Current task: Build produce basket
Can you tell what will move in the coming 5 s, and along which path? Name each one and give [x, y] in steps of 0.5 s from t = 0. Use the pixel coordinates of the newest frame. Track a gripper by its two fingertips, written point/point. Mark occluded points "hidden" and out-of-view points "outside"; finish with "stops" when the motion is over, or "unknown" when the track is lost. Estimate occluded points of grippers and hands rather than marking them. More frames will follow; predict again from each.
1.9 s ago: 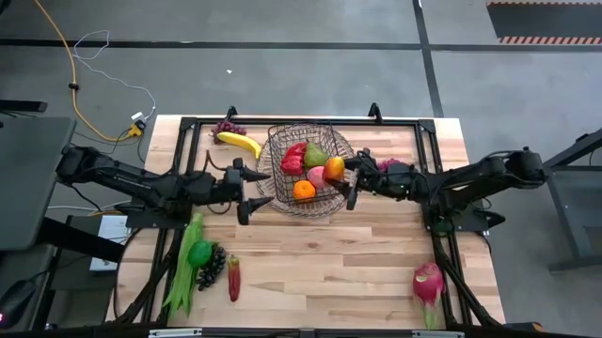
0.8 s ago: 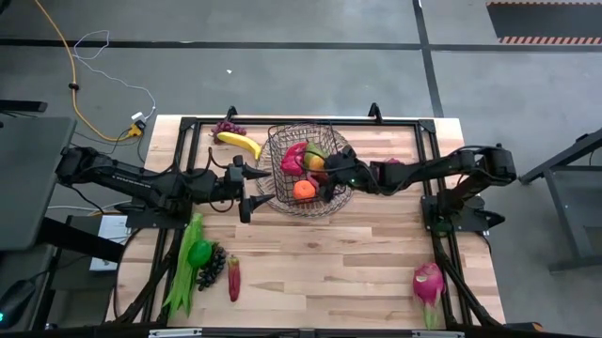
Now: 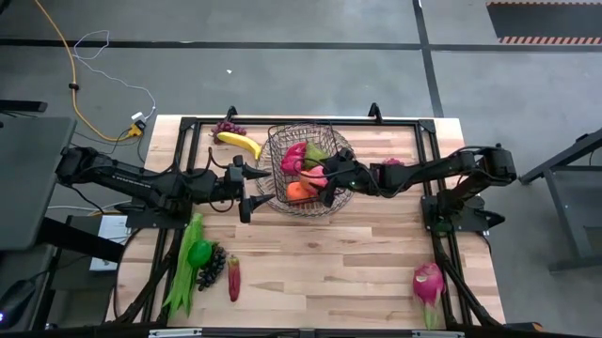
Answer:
red chili pepper: [233, 279] [233, 279] [233, 279] [233, 279] [233, 279] [233, 279] [233, 279] [233, 279] [233, 279] [234, 280] [241, 289]
robot's left gripper: [271, 175]/[275, 195] [271, 175]/[275, 195] [270, 177]/[274, 197] [269, 175]/[273, 195] [270, 176]/[273, 196] [270, 217]/[262, 240] [256, 258]/[243, 278] [246, 270]/[230, 284] [243, 268]/[226, 279] [239, 272]/[230, 277] [238, 273]/[233, 277]
robot's right gripper: [310, 183]/[320, 162] [307, 179]/[319, 159] [335, 166]/[337, 162] [358, 163]/[358, 163] stops

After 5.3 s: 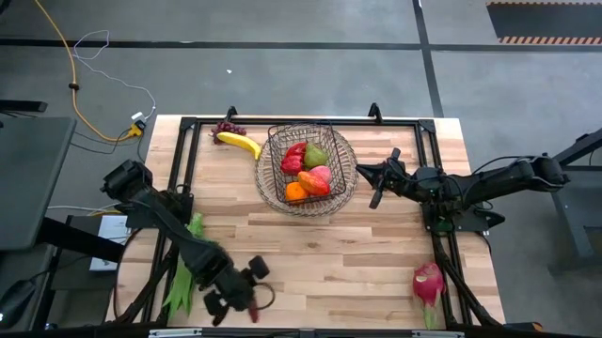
red chili pepper: [249, 301] [283, 273] [277, 199] [276, 189] [275, 179] [277, 174] [291, 154] [293, 150] [290, 151] [286, 151] [284, 151]
robot's left gripper: [254, 291]/[248, 296] [288, 270]/[282, 276] [291, 195]/[291, 203] [281, 180]/[281, 187] [280, 177]/[281, 184] [280, 175]/[281, 182] [291, 149]/[293, 156] [292, 145]/[297, 153] [290, 139]/[297, 150] [268, 163]/[270, 177] [254, 168]/[257, 182]
robot's right gripper: [356, 167]/[356, 166] [355, 168]/[356, 167] [355, 169]/[356, 167] [353, 174]/[353, 173] stops

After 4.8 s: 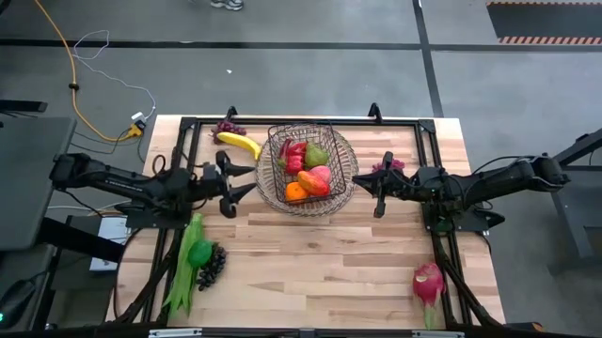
red grapes with leaf: [387, 171] [387, 171] [387, 171] [387, 171] [387, 171] [387, 171] [387, 171] [387, 171] [387, 171] hidden [364, 133]
robot's right gripper: [352, 179]/[352, 177] [352, 179]/[352, 177] [352, 179]/[352, 177] [357, 163]/[365, 155] [383, 156]/[401, 155] [384, 164]/[402, 166] [379, 164]/[397, 166] [378, 165]/[395, 167] [382, 164]/[392, 165] [378, 155]/[388, 155] [358, 133]/[367, 129]

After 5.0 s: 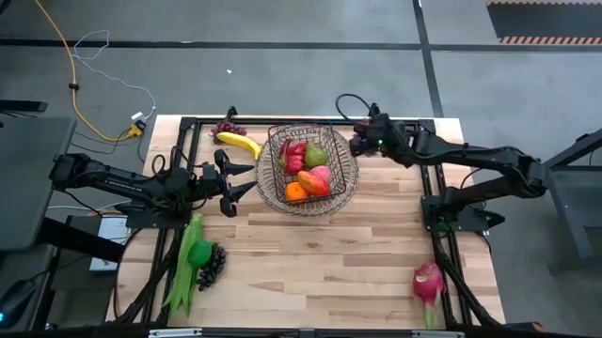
red grapes with leaf: [364, 133] [346, 166] [346, 166] [346, 166] [346, 166] [346, 166] [346, 161] [344, 138] [330, 133] [324, 155] [328, 188]
robot's right gripper: [358, 133]/[367, 129] [334, 136]/[340, 130] [367, 150]/[375, 145] [356, 159]/[361, 152] [351, 161]/[356, 154] [354, 156]/[355, 155] [352, 150]/[352, 150] [349, 131]/[349, 131] [342, 113]/[342, 113] [333, 138]/[333, 138] [328, 168]/[328, 168]

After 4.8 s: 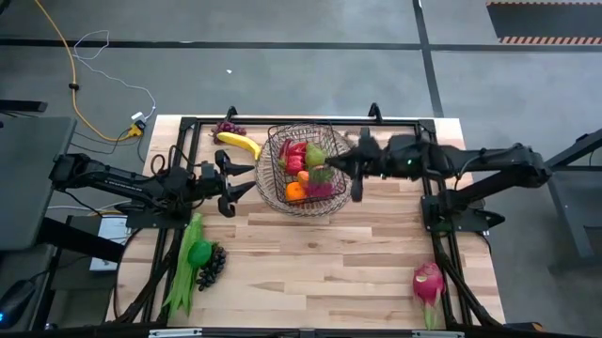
red grapes with leaf: [321, 183] [340, 196] [315, 212] [320, 210] [325, 207] [320, 211] [322, 198] [311, 150] [302, 143] stops
robot's left gripper: [254, 169]/[256, 183] [255, 173]/[255, 187] [254, 174]/[254, 189] [261, 181]/[259, 196] [268, 184]/[267, 199] stops
robot's right gripper: [327, 161]/[327, 161] [334, 178]/[334, 178] [326, 194]/[326, 194] [328, 195]/[328, 195] [328, 196]/[328, 196] [328, 196]/[328, 196] [329, 176]/[329, 176] [313, 130]/[313, 130] [313, 135]/[313, 135] [320, 138]/[323, 135] [340, 144]/[349, 132]

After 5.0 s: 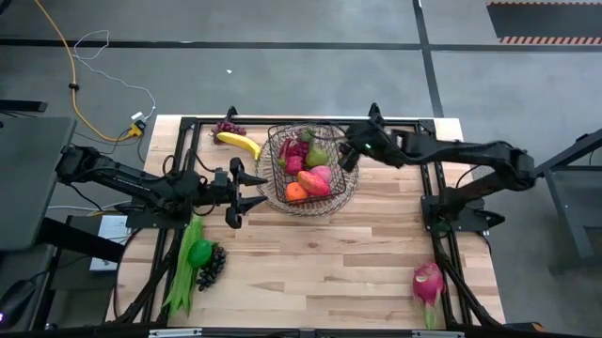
yellow banana: [241, 142] [241, 142] [241, 142] [241, 142] [241, 142] [241, 142] [241, 142] [241, 141] [242, 139] [243, 132] [242, 125]
robot's left gripper: [268, 182]/[267, 197] [268, 180]/[268, 195] [269, 179]/[270, 193] [245, 150]/[254, 157] [250, 156]/[259, 161] [249, 155]/[258, 159] [250, 154]/[258, 159] [252, 156]/[256, 158] [254, 157]/[254, 157] [251, 154]/[251, 154] [247, 154]/[247, 154]
robot's right gripper: [340, 144]/[349, 132] [344, 186]/[345, 171] stops

